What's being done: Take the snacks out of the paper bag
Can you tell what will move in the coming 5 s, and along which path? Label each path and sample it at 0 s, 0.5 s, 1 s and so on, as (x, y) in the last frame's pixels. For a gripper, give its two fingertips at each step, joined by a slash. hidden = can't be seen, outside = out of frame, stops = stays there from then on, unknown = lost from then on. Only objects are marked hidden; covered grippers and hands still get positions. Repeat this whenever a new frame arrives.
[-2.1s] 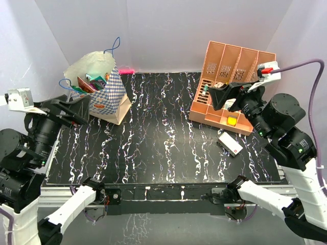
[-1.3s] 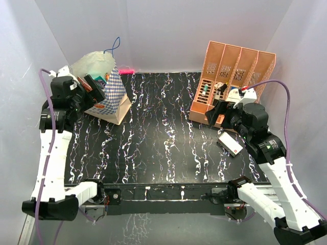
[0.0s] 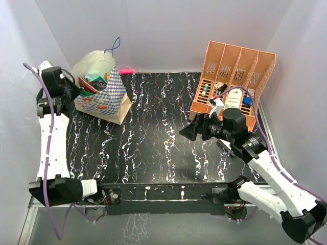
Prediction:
blue checkered paper bag: (101, 88) (101, 97) (102, 105) (104, 118) (104, 119) (104, 120) (104, 120) (118, 121) (136, 124) (140, 126) (142, 127)
red Doritos bag: (89, 89) (93, 100) (95, 111) (95, 125) (95, 126) (95, 126) (95, 127) (107, 125) (126, 121) (131, 121) (132, 121)
green chip bag: (85, 94) (92, 105) (96, 117) (92, 136) (92, 137) (92, 137) (91, 137) (102, 129) (120, 120) (126, 120) (127, 120)
purple snack bag: (97, 87) (99, 96) (101, 106) (103, 120) (103, 120) (103, 121) (104, 122) (117, 123) (134, 123) (140, 124) (141, 125)
teal Fox's candy bag: (98, 82) (101, 92) (101, 102) (99, 116) (99, 116) (99, 117) (100, 117) (119, 116) (144, 116) (151, 118) (152, 118)
orange snack packet: (107, 77) (104, 87) (103, 95) (107, 107) (106, 107) (107, 108) (110, 109) (132, 113) (157, 120) (163, 123) (165, 124)
robot's left gripper: (76, 89)/(76, 89) (87, 106)/(87, 105) (93, 123)/(94, 122) (84, 153)/(84, 153) (84, 156)/(84, 155) (83, 154)/(83, 154) (83, 147)/(83, 146) (86, 127)/(87, 126) (95, 109)/(97, 108) (94, 107)/(100, 102) (96, 109)/(102, 104)
robot's right gripper: (180, 131)/(192, 129) (170, 124)/(182, 123) (149, 120)/(162, 116) (127, 98)/(142, 93) (105, 85)/(119, 83) (103, 76)/(112, 73) (112, 72)/(113, 72) (148, 82)/(149, 81) (172, 102)/(173, 102) (172, 101)/(175, 101) (169, 100)/(182, 98)

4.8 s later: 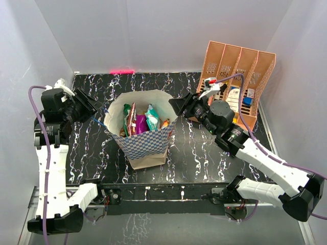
blue checkered paper bag: (142, 127) (142, 127) (142, 127) (142, 127) (143, 126) (142, 126) (138, 126) (99, 120) (98, 129) (102, 132) (104, 133)
red Doritos bag: (132, 121) (132, 121) (132, 121) (133, 121) (133, 121) (133, 121) (132, 119) (98, 112) (98, 124) (102, 128) (103, 130)
green chip bag: (127, 120) (127, 120) (127, 120) (128, 120) (128, 120) (128, 120) (128, 115) (93, 106) (91, 117) (96, 121) (98, 123)
purple snack bag: (141, 125) (141, 125) (141, 125) (142, 125) (142, 125) (142, 125) (139, 124) (102, 118) (100, 129) (104, 133) (105, 135)
teal Fox's candy bag: (152, 118) (152, 118) (152, 118) (153, 119) (153, 119) (152, 119) (151, 120) (111, 117) (108, 128) (111, 133) (113, 136)
orange snack packet: (165, 124) (165, 124) (165, 124) (165, 124) (165, 125) (164, 126) (158, 130) (116, 129) (110, 140) (112, 145) (113, 148)
brown chip bag: (123, 132) (123, 132) (123, 132) (124, 132) (124, 132) (124, 131) (121, 126) hidden hidden (89, 129) (89, 129)
robot's left gripper: (95, 110)/(101, 104) (98, 107)/(102, 104) (102, 103)/(103, 103) (103, 102)/(104, 102) (104, 102)/(105, 101) (104, 102)/(105, 101) (98, 90)/(99, 89) (67, 75)/(67, 74) (79, 86)/(80, 86) (88, 89)/(89, 89) (90, 93)/(90, 93)
robot's right gripper: (170, 99)/(178, 99) (175, 106)/(192, 105) (170, 112)/(184, 114) (169, 103)/(181, 105) (163, 101)/(175, 101) (161, 99)/(167, 98) (150, 96)/(152, 95) (112, 112)/(114, 111) (115, 138)/(116, 137) (135, 149)/(143, 142) (153, 142)/(165, 128)

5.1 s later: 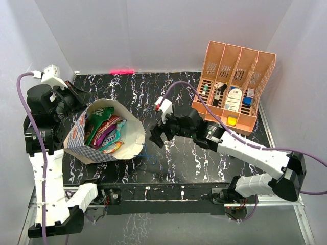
red Doritos bag: (103, 130) (104, 132) (104, 134) (103, 134) (101, 132) (99, 126) (105, 113) (136, 96) (164, 90) (163, 106) (168, 119)
green chip bag: (98, 123) (99, 124) (100, 126) (100, 126) (97, 126) (95, 129) (95, 131) (97, 129) (101, 127) stops
orange snack packet: (113, 148) (113, 148) (113, 149) (113, 149) (113, 150) (113, 154) stops
brown chip bag: (89, 129) (89, 129) (90, 130) (90, 131) (90, 130) (86, 128) (80, 131) (82, 130) stops
robot's left gripper: (90, 94)/(91, 94) (90, 96)/(91, 96) (94, 98)/(94, 97) (94, 98)/(95, 98) (92, 100)/(92, 99) (84, 97)/(85, 97) (78, 95)/(79, 95) (75, 94)/(76, 94) (77, 94)/(78, 93) (79, 93)/(80, 93) (83, 93)/(83, 93)
robot's right gripper: (149, 139)/(160, 123) (121, 136)/(118, 118) (117, 134)/(113, 123) (114, 130)/(112, 123) (106, 125)/(106, 124) (104, 113)/(104, 111) (100, 95)/(100, 93) (142, 60)/(143, 58) (167, 67)/(168, 66) (165, 99)/(166, 98) (172, 132)/(173, 129)

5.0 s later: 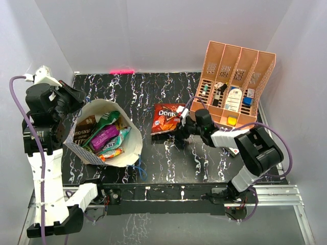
blue checkered paper bag: (104, 135) (104, 136) (106, 138) stops
green chip bag: (102, 128) (103, 128) (104, 130) (104, 131) (104, 132) (104, 133) (104, 132) (108, 133) (137, 112) (161, 98) (159, 111)
robot's left gripper: (83, 93)/(83, 93) (83, 94)/(83, 94) (86, 97)/(86, 96) (86, 100)/(87, 99) (87, 100)/(88, 99) (88, 100)/(88, 99) (84, 101)/(84, 100) stops
robot's right gripper: (172, 132)/(173, 129) (169, 140)/(175, 131) (128, 140)/(126, 122) (108, 138)/(104, 128) (103, 132)/(100, 124) (103, 129)/(102, 128) (102, 128)/(101, 127) (111, 122)/(111, 120) (161, 93)/(162, 91) (166, 100)/(167, 100) (162, 111)/(163, 112)

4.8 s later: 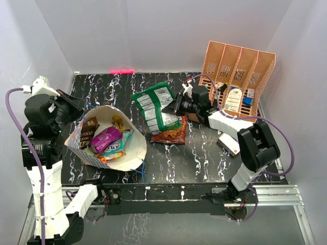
blue checkered paper bag: (106, 140) (106, 140) (107, 140) (110, 140) (112, 142) (113, 143) (112, 143) (112, 143) (109, 141) stops
green chip bag: (156, 108) (164, 116) (168, 119) (169, 120) stops
orange snack packet: (111, 156) (111, 156) (111, 157) (111, 158) (110, 160) (109, 160) (109, 161) (107, 162) (107, 160) stops
robot's left gripper: (82, 100)/(83, 100) (84, 98)/(84, 98) (85, 101)/(86, 101) (92, 111)/(93, 111) (100, 118)/(100, 118) (102, 122)/(102, 122) (100, 120)/(101, 120) (100, 119)/(100, 119) (100, 119)/(100, 119) stops
robot's right gripper: (162, 110)/(163, 111) (167, 116)/(168, 116) (171, 120)/(177, 122) (177, 126)/(188, 126) (178, 133)/(188, 133) (165, 132)/(174, 124) (128, 161)/(125, 144) (112, 153)/(107, 137) (105, 146)/(99, 132) (104, 142)/(102, 136) (109, 141)/(107, 135)

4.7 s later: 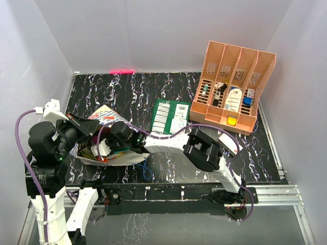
blue checkered paper bag: (108, 139) (110, 143) (111, 145) stops
purple snack bag: (104, 139) (106, 140) (111, 143) (137, 152) (163, 116) (168, 106) (169, 104) (169, 110) (168, 114) (167, 117) (168, 117)
orange snack packet: (107, 158) (104, 160) (102, 163) stops
robot's left gripper: (98, 120)/(98, 120) (96, 120)/(97, 120) (94, 120)/(94, 120) (92, 120)/(93, 120) (91, 121)/(91, 121) (90, 121)/(91, 120) (89, 121)/(90, 120) (90, 122)/(90, 121) (90, 122)/(90, 122) (89, 122)/(90, 122) (96, 126)/(96, 126)
robot's right gripper: (105, 142)/(102, 136) (111, 139)/(109, 134) (120, 139)/(120, 133) (145, 152)/(145, 145) (171, 118)/(175, 113) (172, 110)/(173, 106) (167, 105)/(167, 101) (165, 118)/(167, 114) (163, 133)/(168, 121) (158, 118)/(169, 109) (158, 123)/(167, 119)

